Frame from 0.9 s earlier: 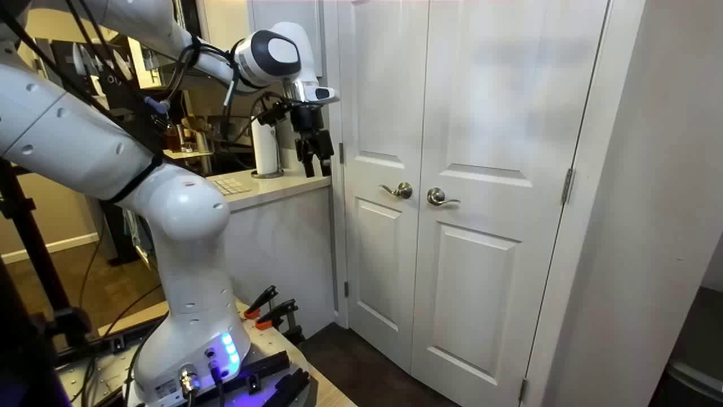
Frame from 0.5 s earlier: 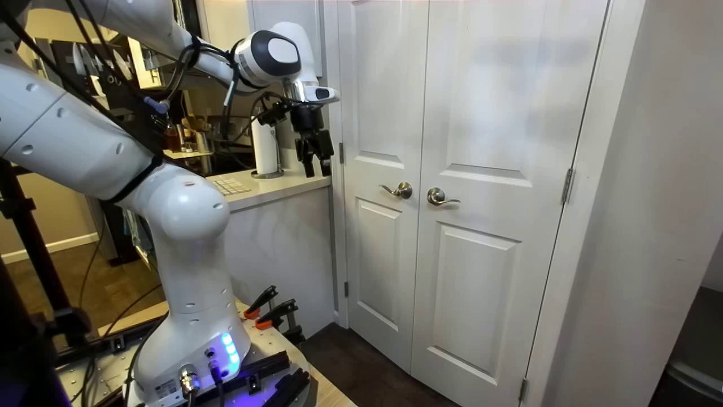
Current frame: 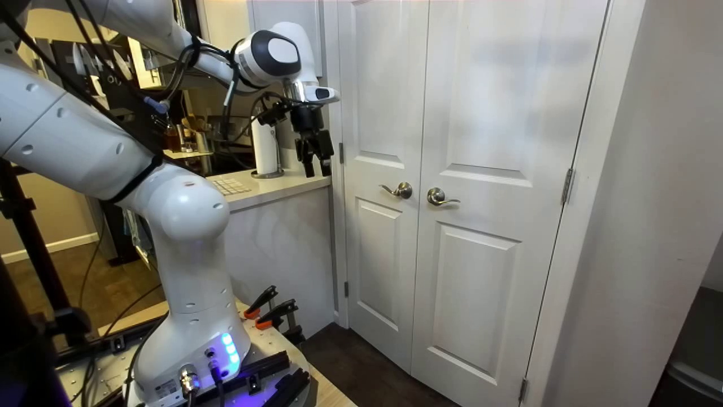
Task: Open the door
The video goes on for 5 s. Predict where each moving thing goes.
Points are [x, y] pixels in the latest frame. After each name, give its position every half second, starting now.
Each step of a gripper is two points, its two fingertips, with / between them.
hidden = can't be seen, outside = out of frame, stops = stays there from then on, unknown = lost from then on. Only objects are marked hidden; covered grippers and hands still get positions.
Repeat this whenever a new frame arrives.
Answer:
gripper: [327, 176]/[312, 178] [327, 176]/[312, 178] [327, 176]/[312, 177] [349, 165]/[333, 167] [374, 151]/[359, 153] [396, 151]/[382, 152] [405, 152]/[391, 152] [404, 152]/[391, 153] [418, 159]/[404, 158] [426, 172]/[417, 168] [431, 183]/[426, 177]

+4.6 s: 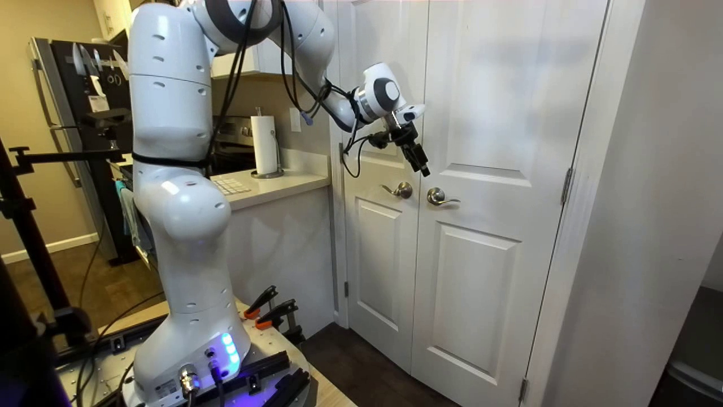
gripper: [427, 176]/[418, 171] [434, 183]/[429, 177] [447, 189]/[442, 183] [449, 202]/[446, 196] [452, 205]/[450, 199] [460, 197]/[458, 190] [462, 198]/[459, 192] [462, 199]/[459, 192] [461, 208]/[458, 201] [460, 208]/[458, 202] [456, 211]/[456, 204]

